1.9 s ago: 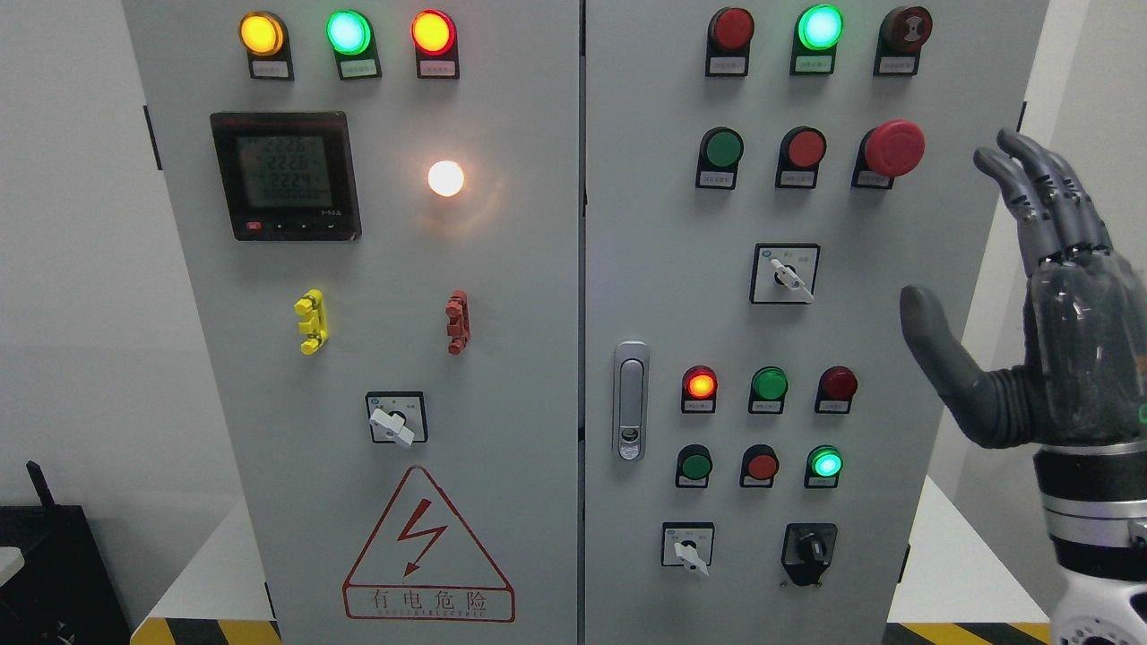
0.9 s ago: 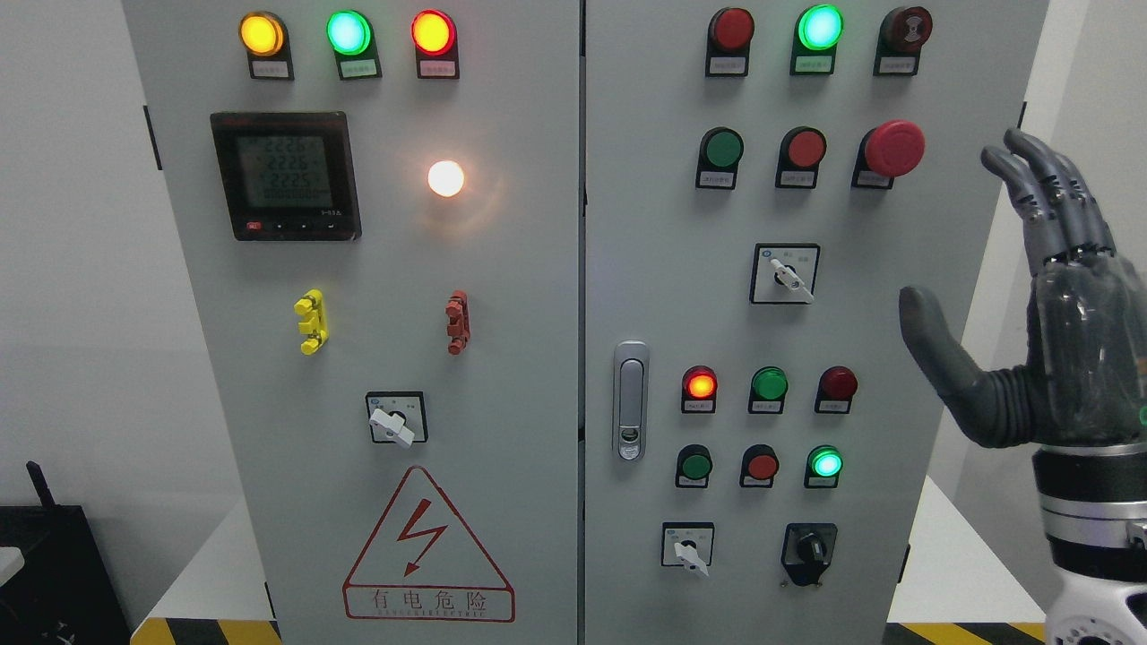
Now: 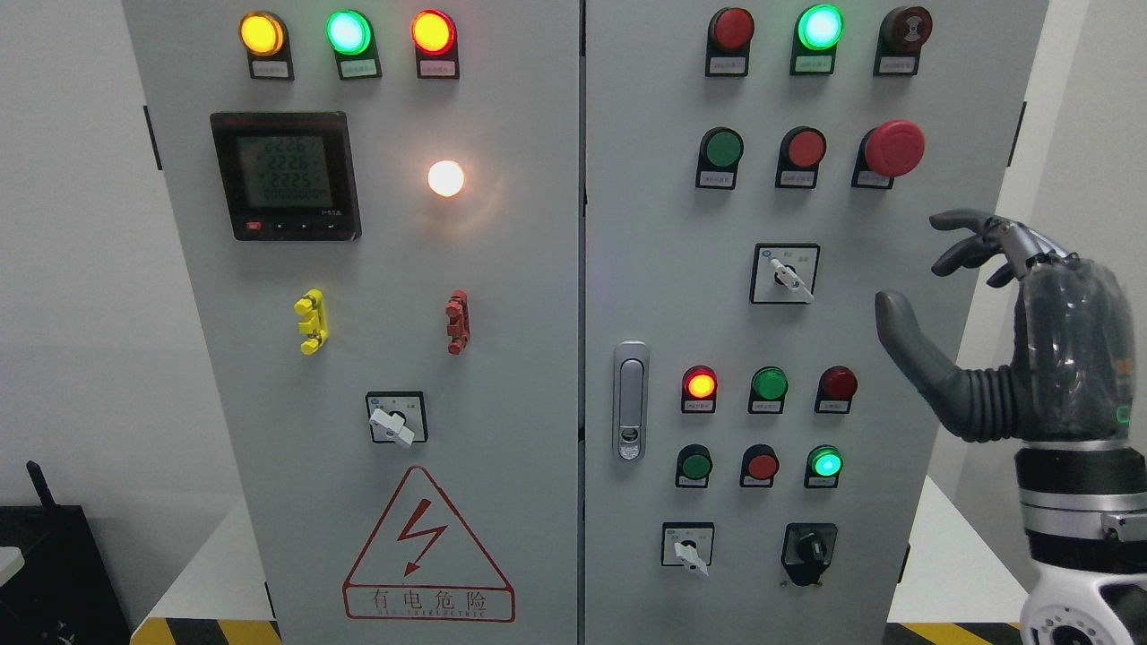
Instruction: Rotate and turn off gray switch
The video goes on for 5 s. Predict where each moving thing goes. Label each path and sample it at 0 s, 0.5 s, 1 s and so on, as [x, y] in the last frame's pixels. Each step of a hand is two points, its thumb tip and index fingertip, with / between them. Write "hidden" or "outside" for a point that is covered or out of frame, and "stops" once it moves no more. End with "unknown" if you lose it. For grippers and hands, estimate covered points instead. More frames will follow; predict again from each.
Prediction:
gray five-fingered robot hand: [887, 297]/[934, 220] [873, 303]/[918, 269] [837, 308]/[885, 283] [806, 312]/[858, 292] [790, 294]/[842, 282] [779, 285]/[831, 276] [776, 281]/[824, 278] [772, 281]/[821, 281] stops

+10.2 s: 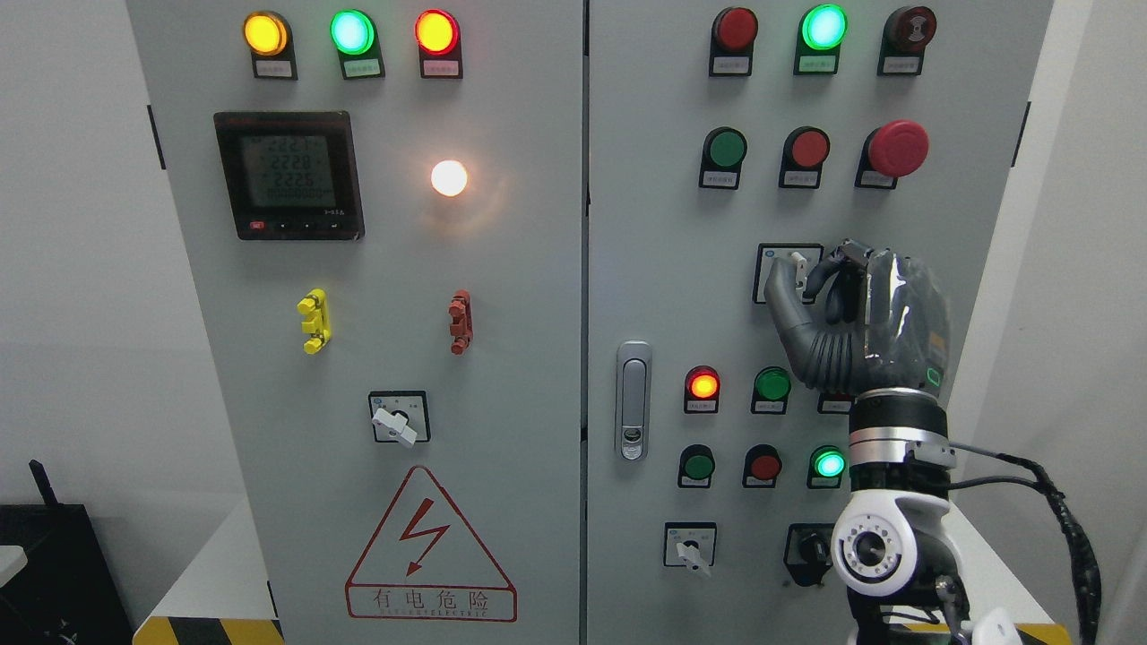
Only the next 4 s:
gray five-fingered robot hand: [780, 262]/[808, 292] [778, 262]/[805, 292] [765, 265]/[806, 290] [763, 268]/[805, 293] [769, 274]/[811, 297] [777, 296]/[814, 293] [773, 337]/[803, 281] [786, 364]/[828, 269] [797, 381]/[843, 274]

